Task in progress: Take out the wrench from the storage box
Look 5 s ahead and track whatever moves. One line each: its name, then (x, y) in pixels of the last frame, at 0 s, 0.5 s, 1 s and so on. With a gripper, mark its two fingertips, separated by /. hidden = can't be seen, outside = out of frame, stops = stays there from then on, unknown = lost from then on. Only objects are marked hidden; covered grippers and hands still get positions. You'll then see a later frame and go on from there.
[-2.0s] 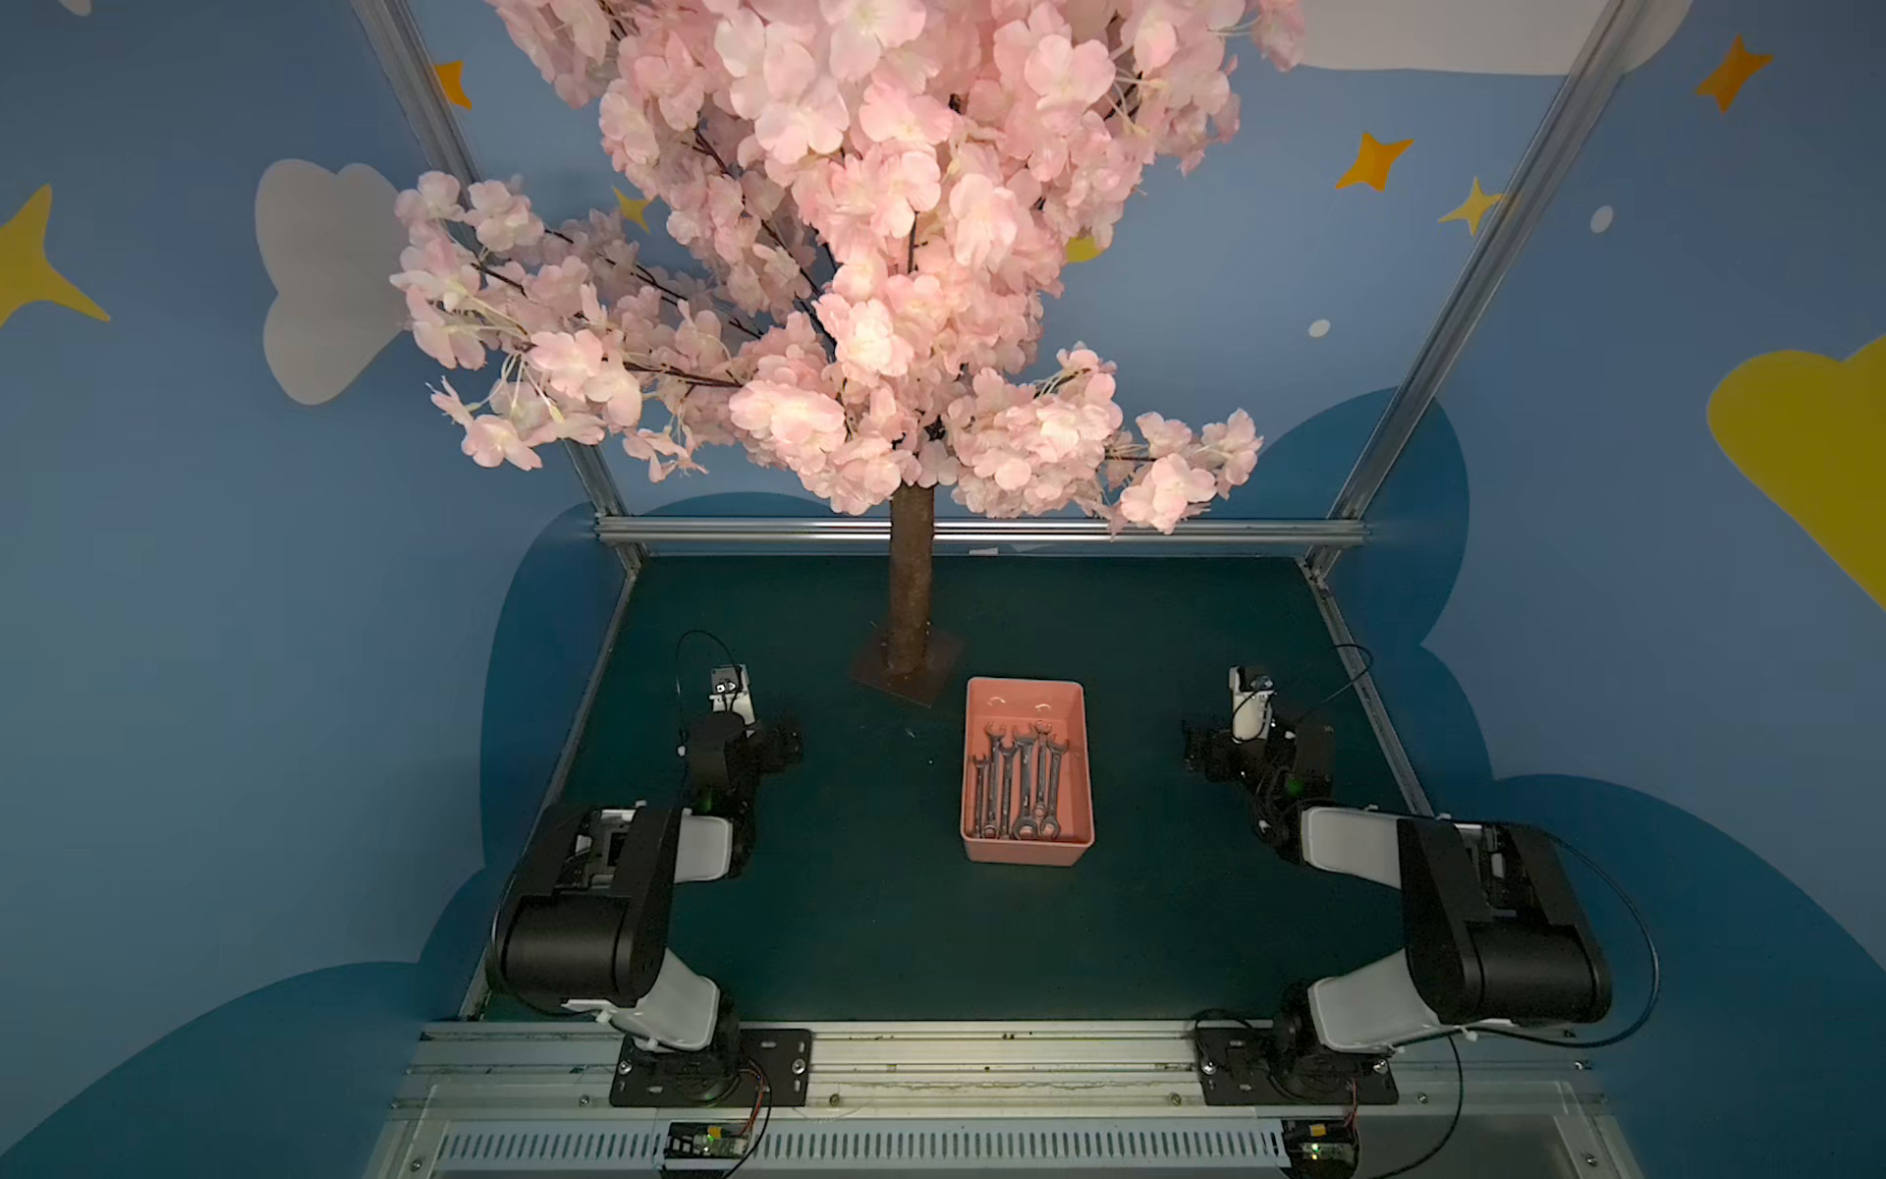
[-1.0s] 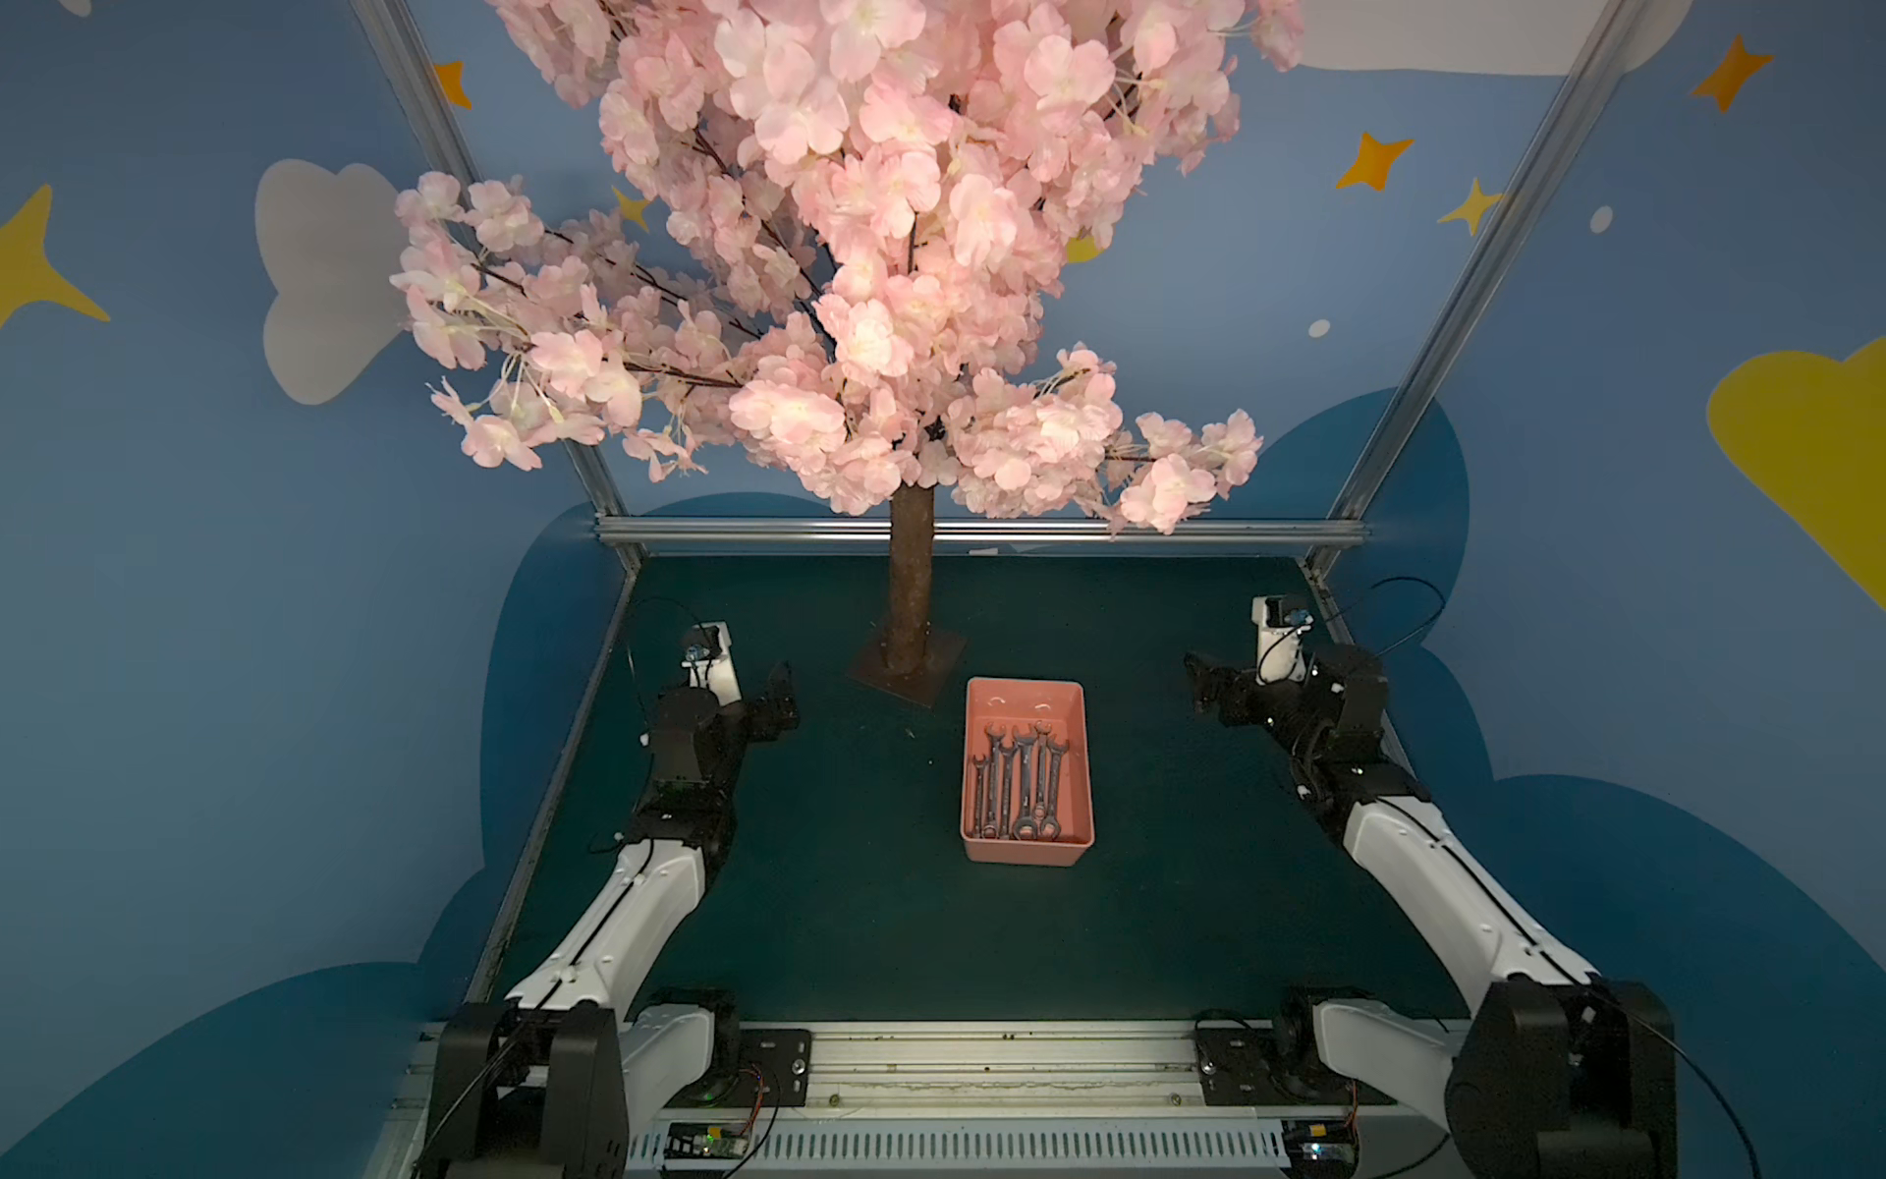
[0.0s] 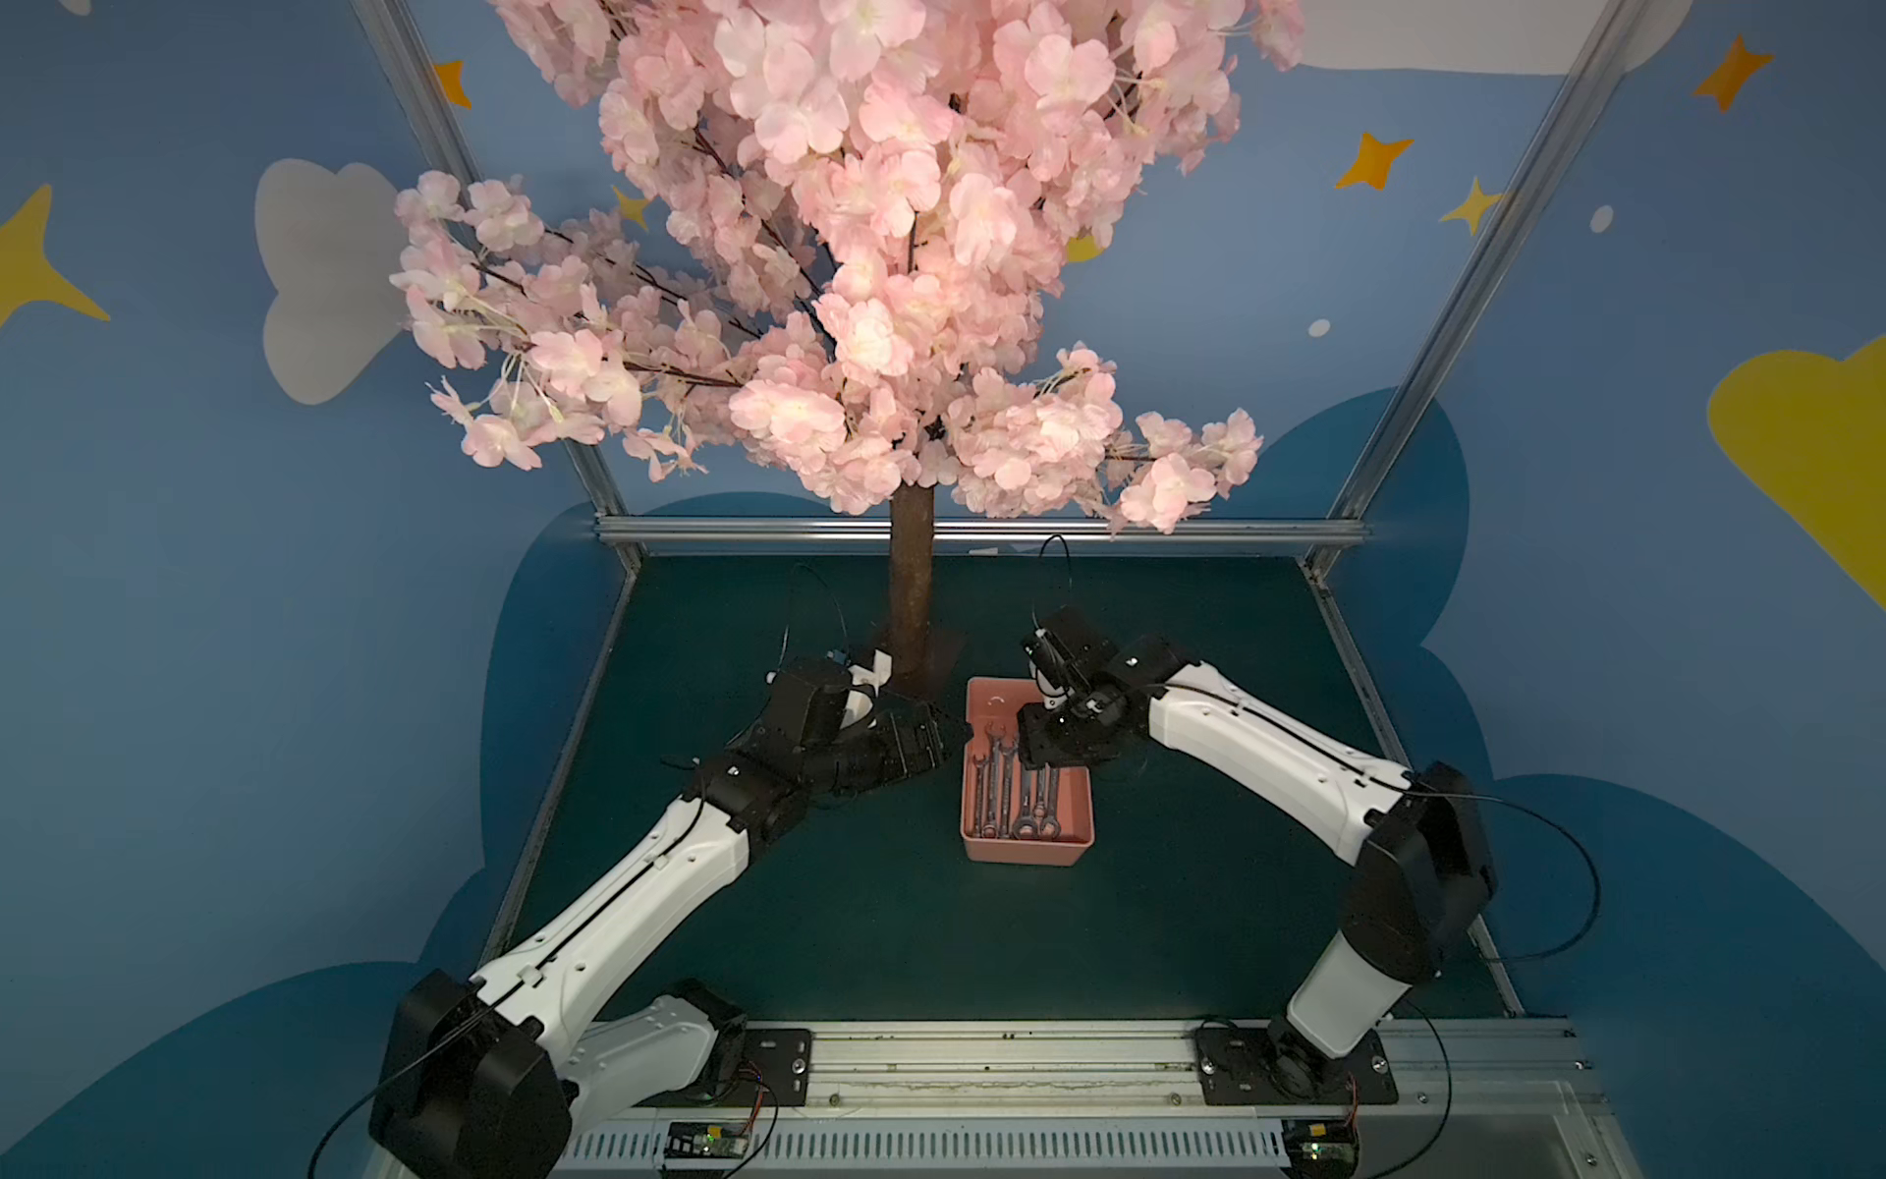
large silver open-end wrench: (1023, 784) (1023, 784) (1023, 784) (1023, 784) (1023, 784) (1034, 778) (1049, 758) (1081, 739) (1166, 777) (1162, 785) (1139, 782)
robot's left gripper: (914, 749)/(967, 729) (919, 741)/(972, 721) (921, 735)/(976, 717) (920, 733)/(973, 714) (917, 727)/(969, 708) (917, 726)/(968, 707) (914, 724)/(966, 705) (913, 723)/(965, 704) (939, 740)/(991, 720) (965, 738)/(1018, 718) (968, 733)/(1020, 713)
robot's right gripper: (1021, 752)/(1058, 751) (1016, 774)/(1044, 772) (1018, 773)/(1036, 772) (1016, 778)/(1033, 777) (1017, 782)/(1026, 782) (1025, 773)/(1033, 773) (1030, 751)/(1038, 750) (1046, 710)/(1055, 709) (1166, 761)/(1175, 761) (1134, 781)/(1142, 781) (1120, 777)/(1144, 778)

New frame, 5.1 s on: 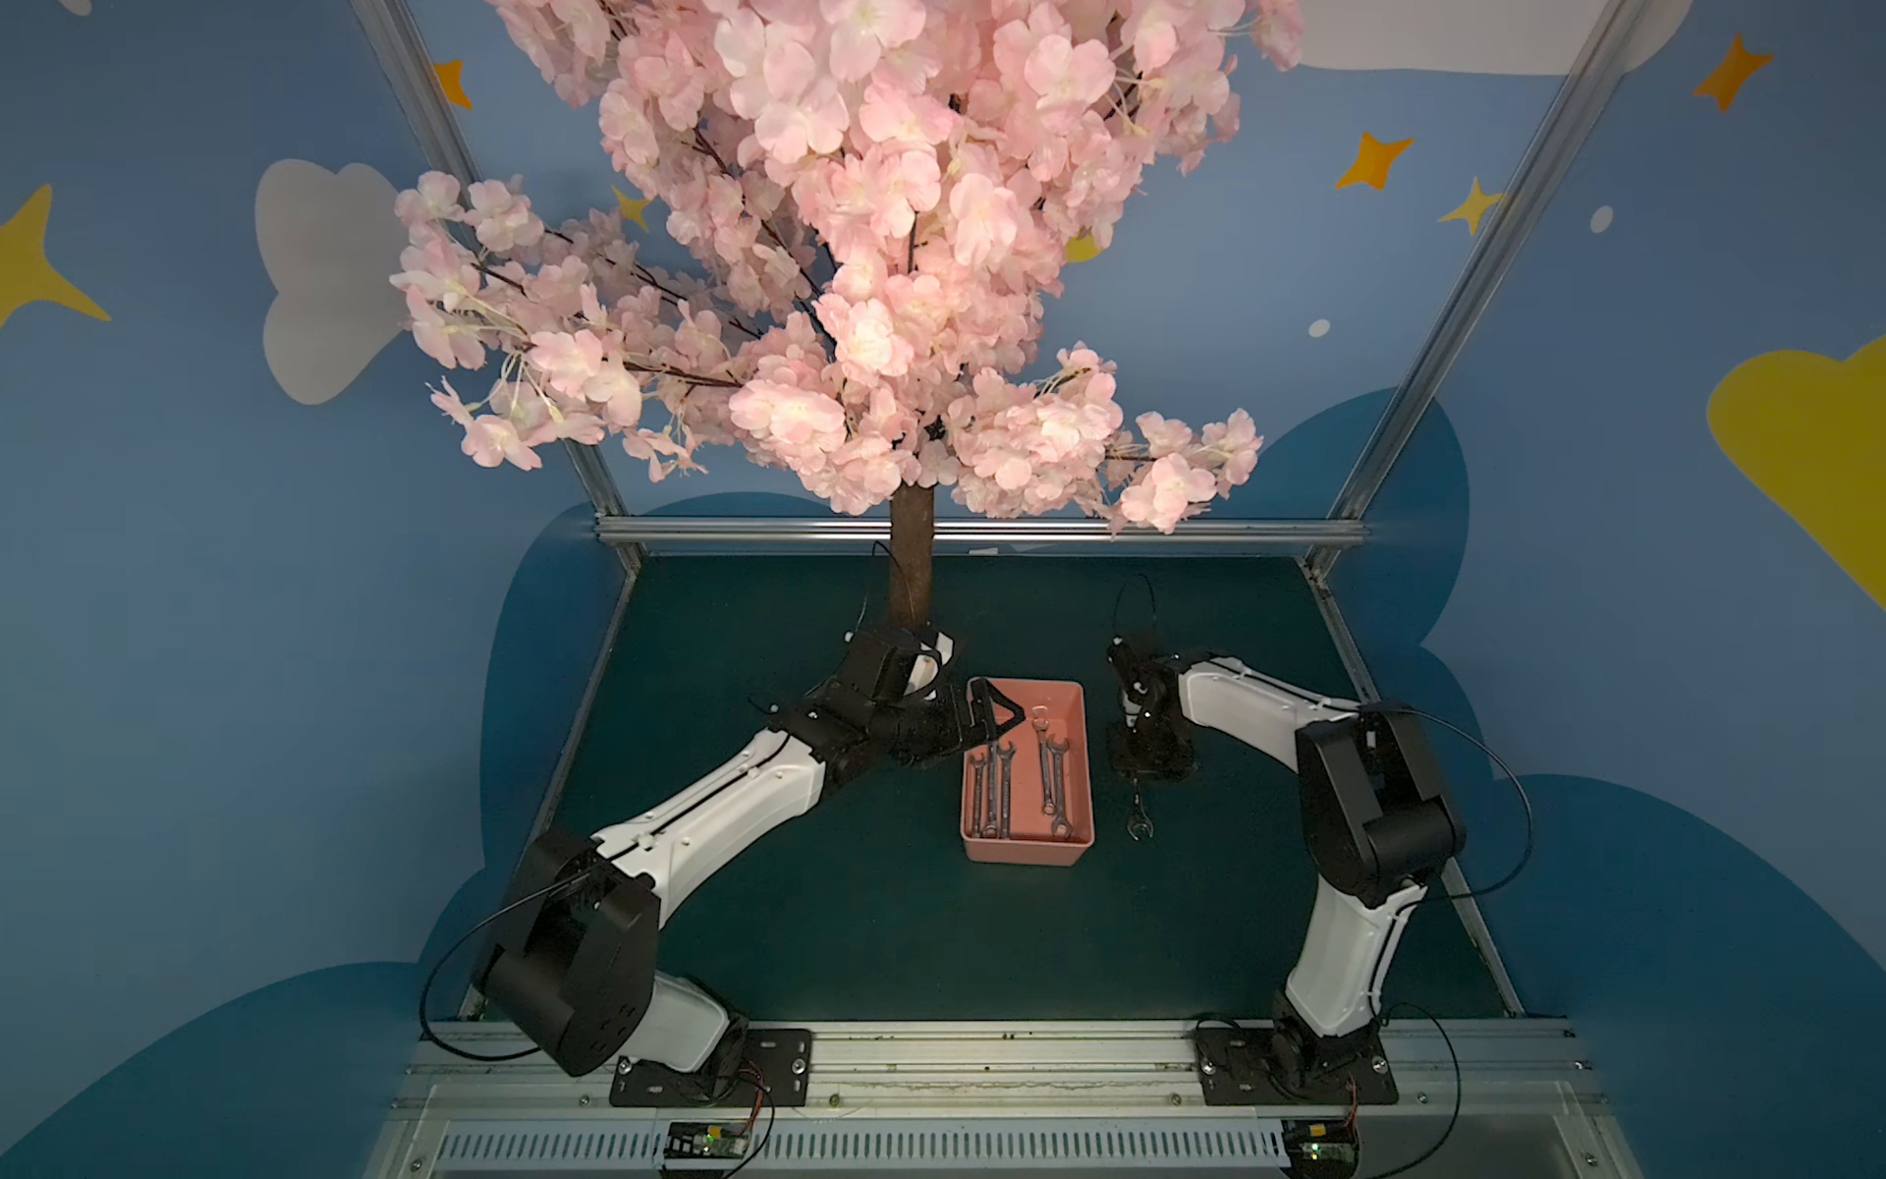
small silver wrench: (1043, 769) (1043, 769) (1043, 769) (1043, 769) (1043, 768) (1046, 760) (1060, 729) (1092, 719) (1162, 763) stops
robot's right gripper: (1121, 777)/(1145, 777) (1086, 694)/(1110, 693) (1024, 756)/(1041, 756) (1034, 772)/(1048, 771) (1034, 777)/(1048, 776) (1038, 775)/(1043, 774) (1047, 734)/(1052, 733) (1092, 713)/(1098, 713) (1174, 776)/(1179, 776) (1153, 777)/(1158, 777) (1144, 783)/(1163, 782)

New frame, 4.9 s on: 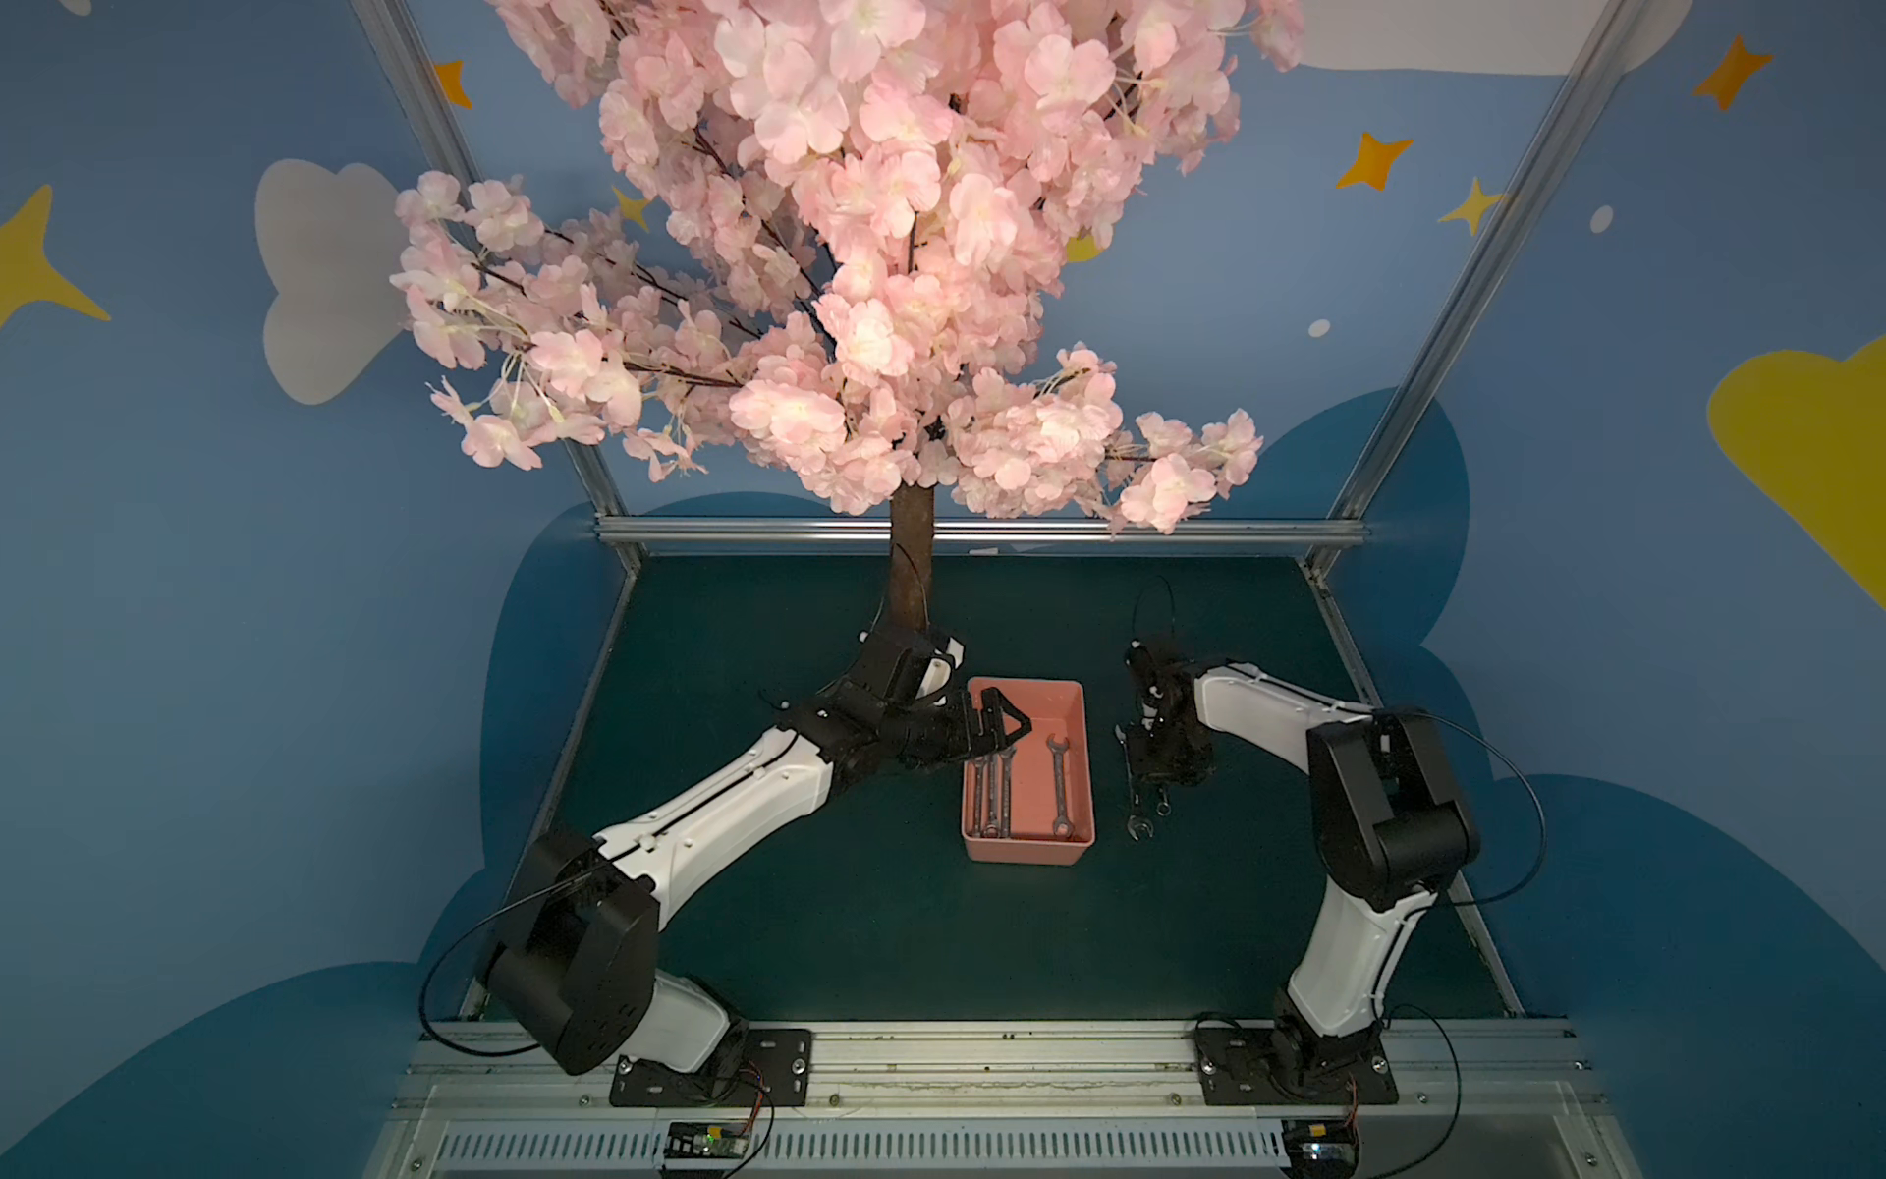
robot's left gripper: (970, 740)/(1027, 724) (970, 741)/(1027, 725) (958, 738)/(1014, 721) (935, 746)/(990, 727) stops
robot's right gripper: (1147, 779)/(1160, 778) (1146, 743)/(1169, 743) (1048, 746)/(1071, 745) (1042, 780)/(1063, 778) (1040, 779)/(1060, 778) (1038, 778)/(1052, 778) (1039, 770)/(1044, 770) (1042, 772)/(1054, 770) (1037, 772)/(1055, 770) (1021, 774)/(1035, 773) (1026, 771)/(1033, 770)

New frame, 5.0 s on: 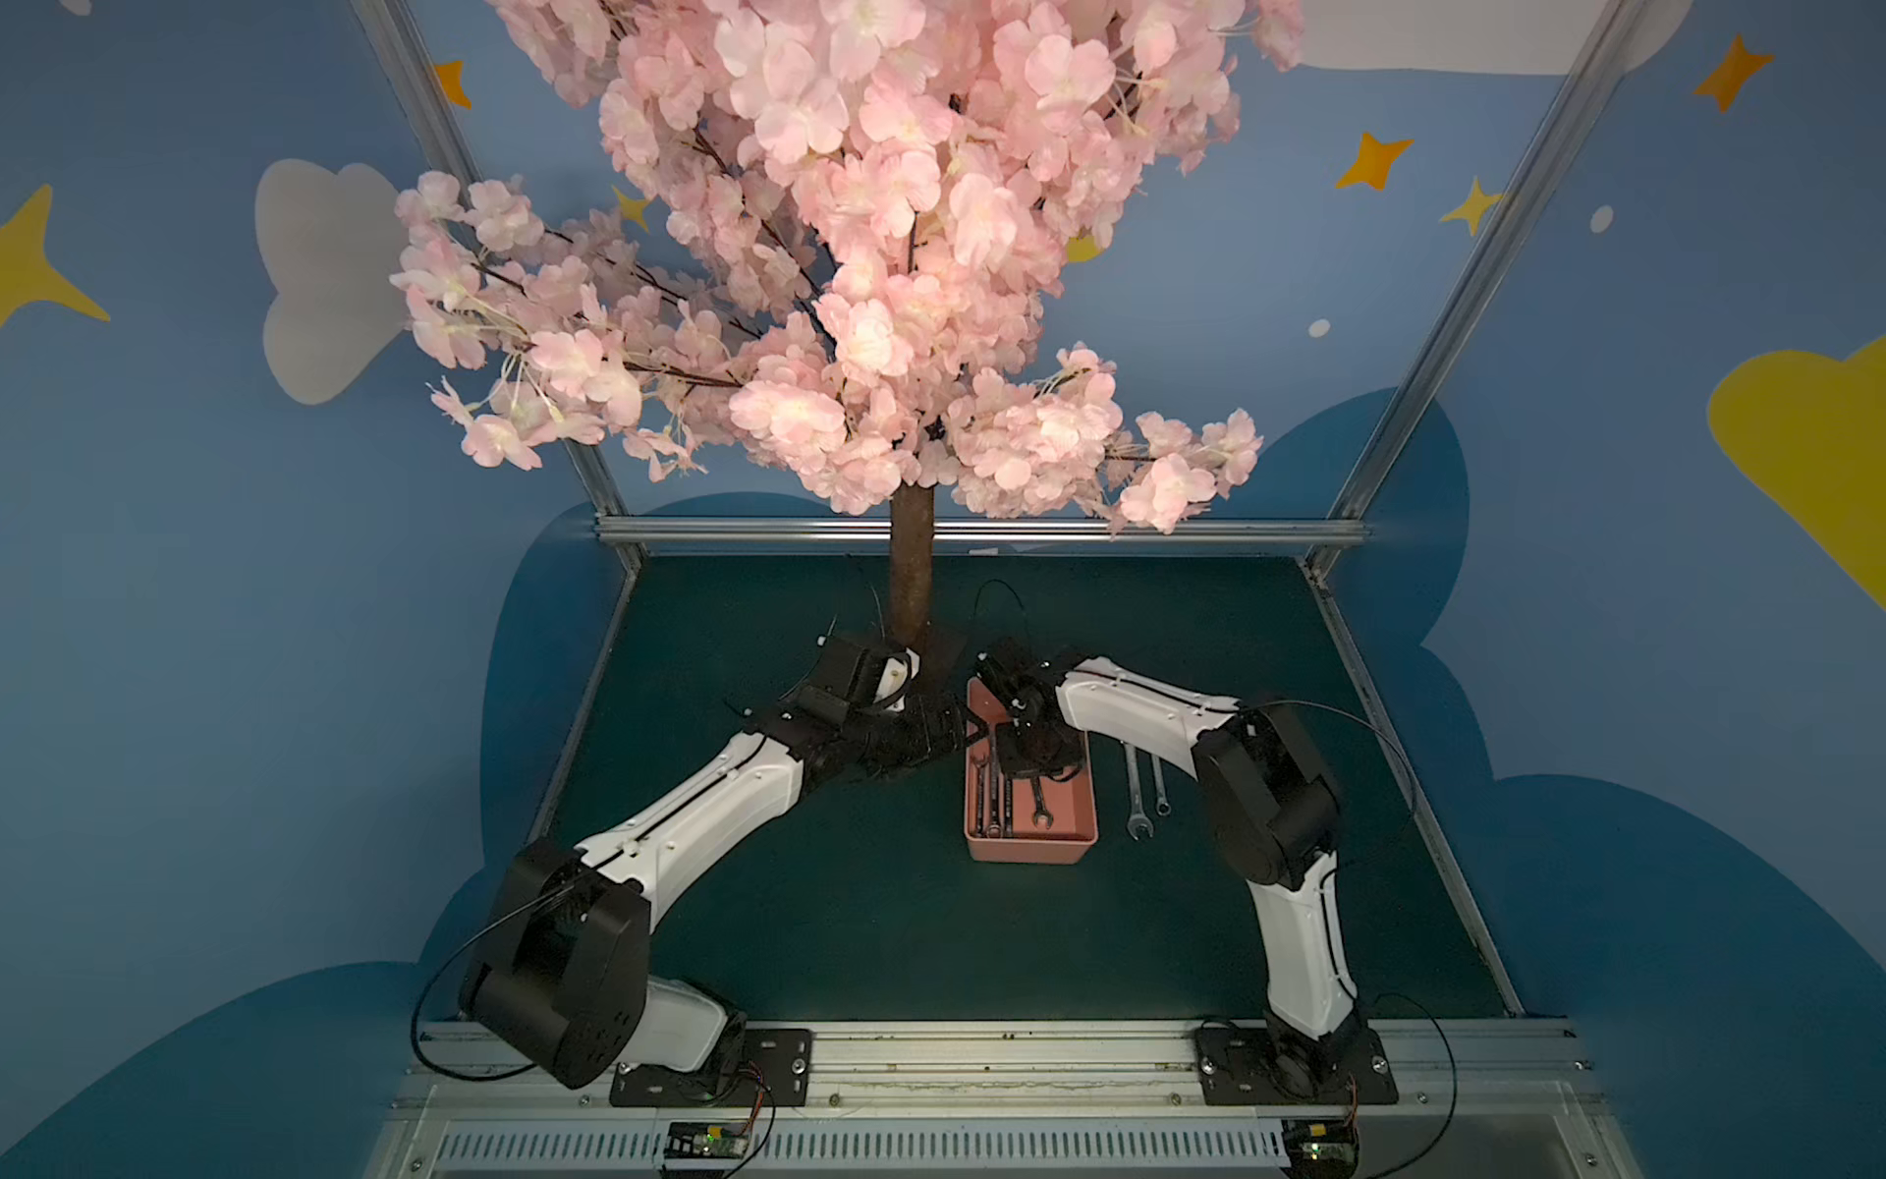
medium silver open-end wrench: (1037, 778) (1041, 761) (1062, 739) (1152, 752) (1199, 772) (1185, 766) stops
robot's left gripper: (930, 750)/(984, 729) (930, 750)/(984, 729) (934, 747)/(987, 725) (977, 745)/(1032, 727) (1007, 749)/(1064, 733) (1004, 747)/(1062, 731) (1002, 747)/(1060, 731) (979, 742)/(1036, 724) (938, 749)/(994, 731) (924, 752)/(980, 734) (922, 752)/(978, 734)
robot's right gripper: (1026, 771)/(1033, 770) (1031, 756)/(1037, 755) (1041, 721)/(1047, 720) (1141, 727)/(1148, 727) (1194, 759)/(1201, 759) (1176, 756)/(1183, 756) (1166, 757)/(1185, 757) (1136, 719)/(1158, 717) (1023, 747)/(1049, 745) (1002, 788)/(1022, 787) (1001, 778)/(1018, 777)

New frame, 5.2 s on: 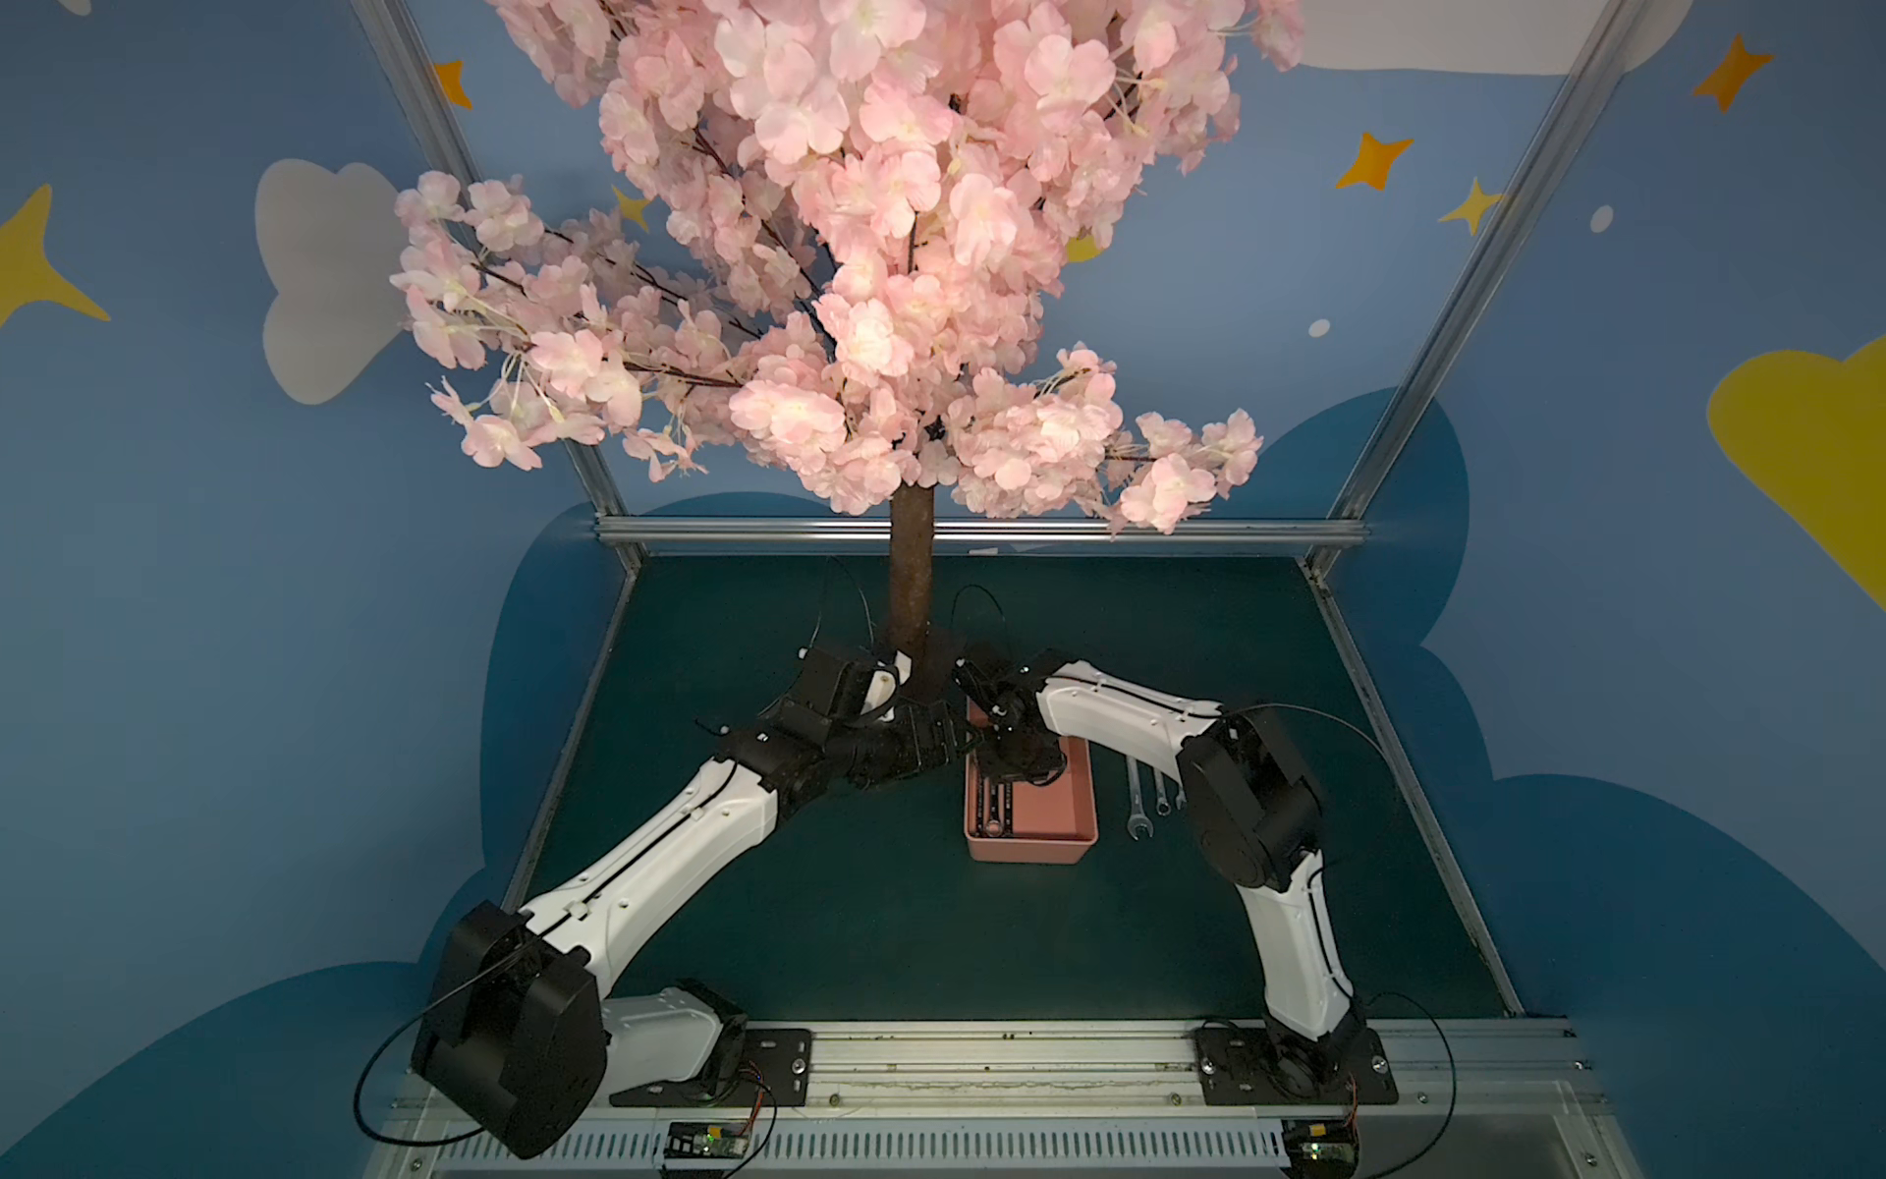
silver combination wrench: (1005, 787) (1016, 787) (1027, 785) (1051, 769) (1114, 762) (1219, 788) (1209, 783) stops
robot's left gripper: (923, 754)/(979, 736) (922, 757)/(978, 739) (923, 755)/(979, 737) (931, 751)/(987, 732) (980, 750)/(1037, 735) (1020, 753)/(1078, 741) (1019, 753)/(1078, 741) (1015, 753)/(1074, 740) (990, 745)/(1049, 732) (943, 757)/(1001, 741) (918, 771)/(975, 754)
robot's right gripper: (1000, 777)/(1017, 776) (1011, 773)/(1016, 773) (1017, 775)/(1023, 774) (1030, 733)/(1036, 733) (1113, 721)/(1119, 720) (1216, 760)/(1222, 760) (1197, 761)/(1203, 761) (1194, 754)/(1206, 754) (1149, 700)/(1177, 698) (1025, 742)/(1049, 742) (981, 755)/(1002, 756)

